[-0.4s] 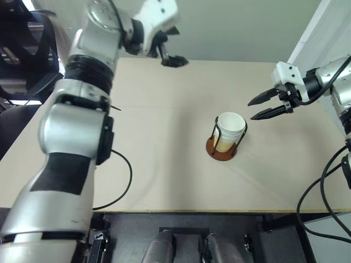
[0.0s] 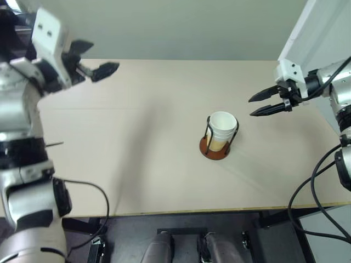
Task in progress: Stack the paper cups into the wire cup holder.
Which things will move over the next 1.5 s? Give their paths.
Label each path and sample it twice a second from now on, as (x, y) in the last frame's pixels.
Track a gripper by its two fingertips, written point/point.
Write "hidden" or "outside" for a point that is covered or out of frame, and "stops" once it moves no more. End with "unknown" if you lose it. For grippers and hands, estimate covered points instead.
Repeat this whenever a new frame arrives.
left gripper: (94, 44)/(119, 64) (88, 90)/(110, 104) (80, 90)/(101, 100) (88, 94)/(108, 104)
right gripper: (248, 101)/(250, 115) (239, 87)/(236, 98) (236, 87)/(232, 97) (234, 89)/(229, 99)

